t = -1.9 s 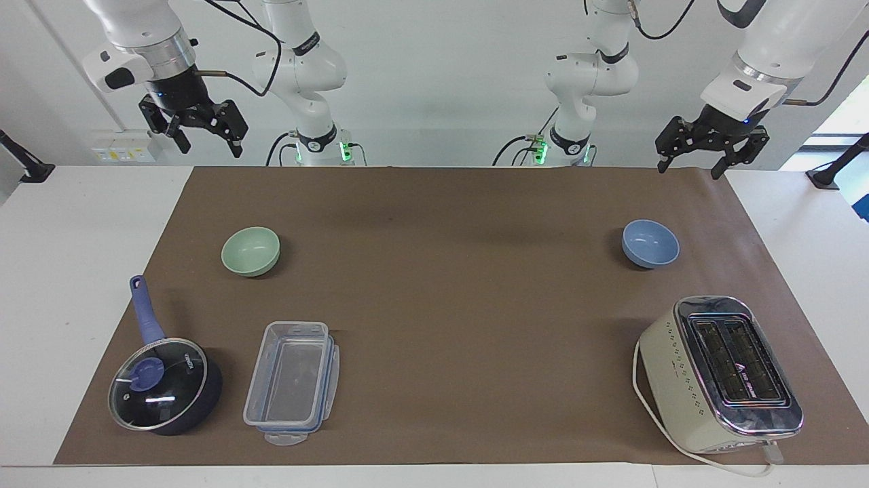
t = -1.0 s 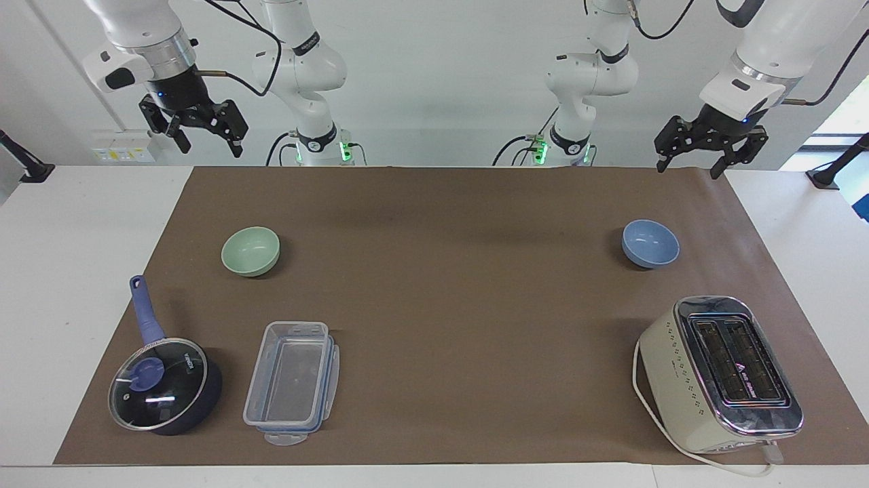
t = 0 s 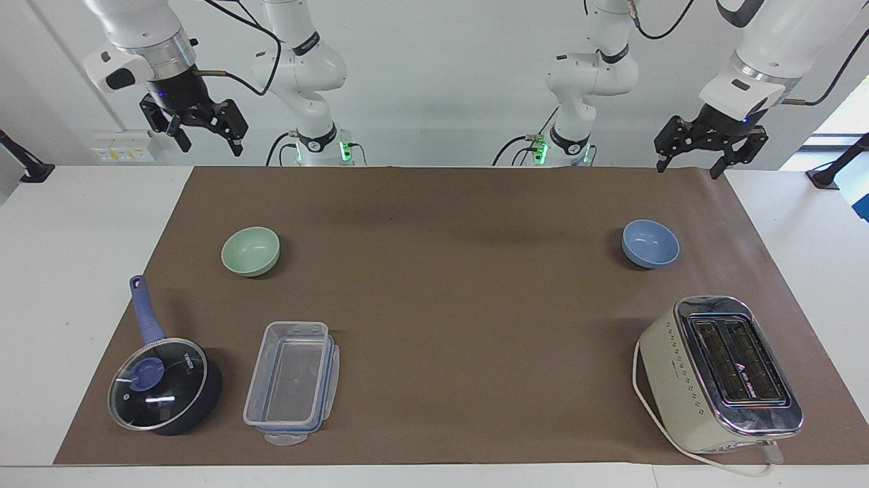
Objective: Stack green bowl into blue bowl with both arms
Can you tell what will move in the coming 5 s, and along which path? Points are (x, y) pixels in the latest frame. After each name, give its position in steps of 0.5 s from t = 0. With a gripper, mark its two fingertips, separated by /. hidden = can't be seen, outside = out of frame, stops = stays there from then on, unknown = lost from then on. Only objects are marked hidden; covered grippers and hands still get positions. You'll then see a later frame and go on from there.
robot's left gripper: (664, 169)/(714, 174) (664, 169)/(714, 174) (664, 169)/(714, 174) (664, 169)/(714, 174) (664, 169)/(713, 174) (669, 169)/(718, 174) (683, 182)/(729, 188) (681, 206)/(723, 212) (680, 221)/(718, 228) (677, 233)/(712, 242) (668, 247)/(699, 256)

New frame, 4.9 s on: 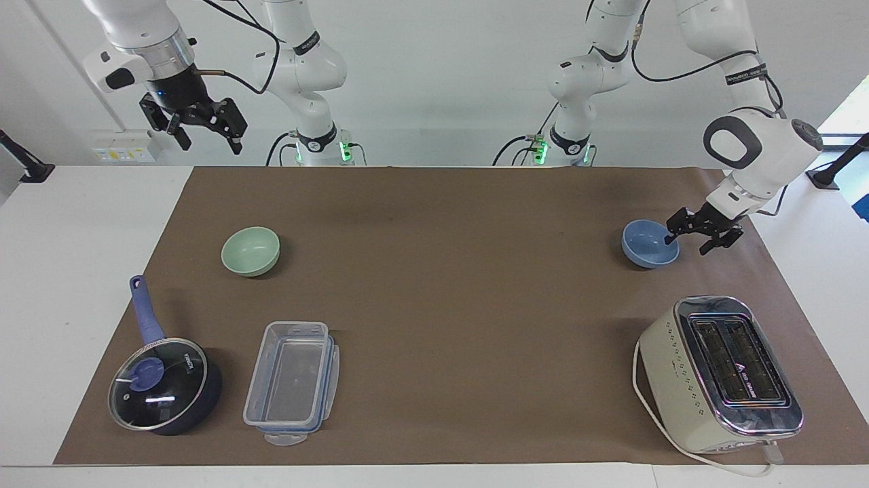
blue bowl: (650, 244) (650, 244) (651, 244) (640, 236) (596, 224) (529, 236) (464, 239) stops
robot's left gripper: (669, 246)/(701, 255) (669, 252)/(687, 257) (675, 253)/(676, 253) (675, 237)/(676, 238) (611, 236)/(612, 237) (537, 250)/(539, 250) (483, 244)/(484, 245) (482, 247)/(483, 247) (477, 247)/(492, 249) (498, 244)/(533, 248) (571, 225)/(611, 232)

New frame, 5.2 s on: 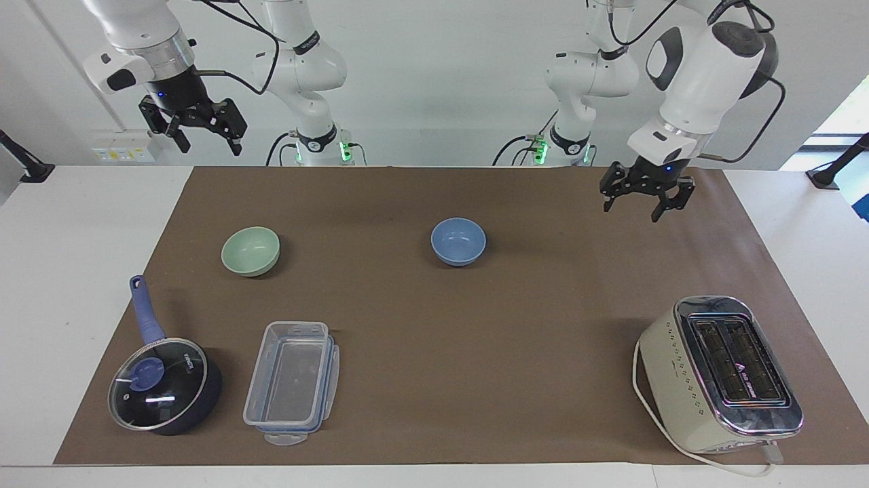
green bowl: (250, 251) (250, 251) (250, 251) (250, 251) (250, 251) (250, 251) (255, 252) (282, 241) (357, 232) (416, 226) (453, 227)
robot's left gripper: (607, 211)/(651, 220) (675, 177)/(727, 185) (678, 182)/(730, 190) (672, 174)/(721, 181) stops
robot's right gripper: (189, 149)/(237, 152) (176, 199)/(222, 200) (190, 247)/(230, 245) (201, 253)/(238, 250) (206, 252)/(241, 249) (226, 254)/(233, 254) (227, 251)/(229, 251) (256, 243)/(257, 242) (333, 233)/(334, 232) (397, 225)/(399, 225) (431, 229)/(432, 229)

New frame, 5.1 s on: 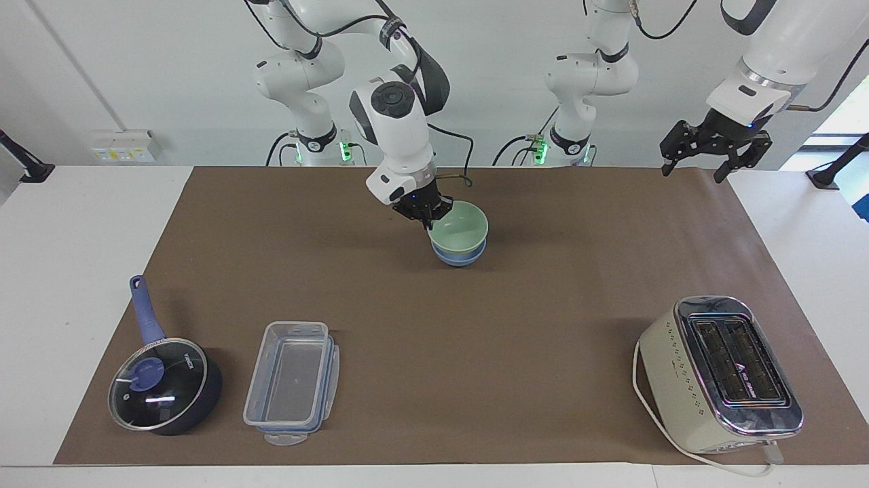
robot's right gripper: (432, 230)/(434, 230) (435, 232)/(436, 232) (435, 232)/(436, 232) (434, 234)/(436, 234) (434, 236)/(435, 236) (435, 234)/(436, 234) (434, 235)/(435, 235) (434, 238)/(436, 238) (428, 240)/(441, 239) (409, 228)/(445, 227) (346, 221)/(387, 225)

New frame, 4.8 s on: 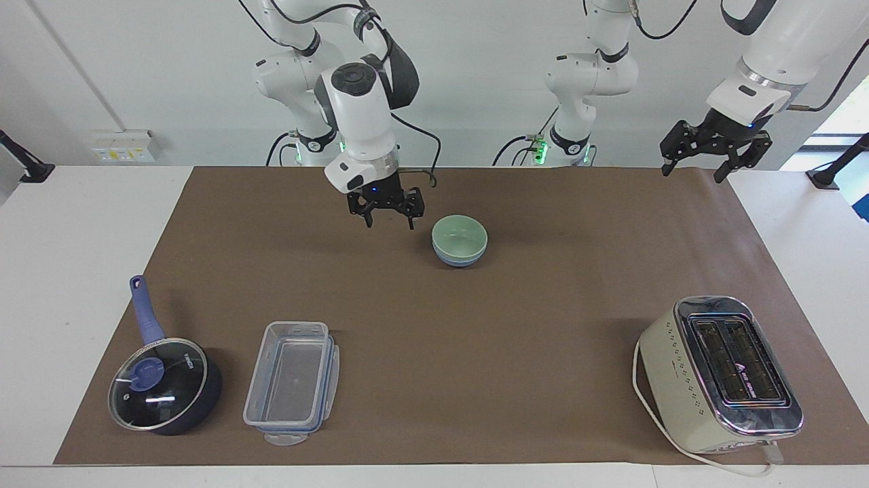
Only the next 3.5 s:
robot's right gripper: (372, 225)/(411, 227) (303, 202)/(346, 206) (238, 160)/(285, 164) (188, 138)/(235, 142) (196, 144)/(243, 148) (195, 146)/(241, 150) (188, 149)/(234, 154) (187, 149)/(236, 152)

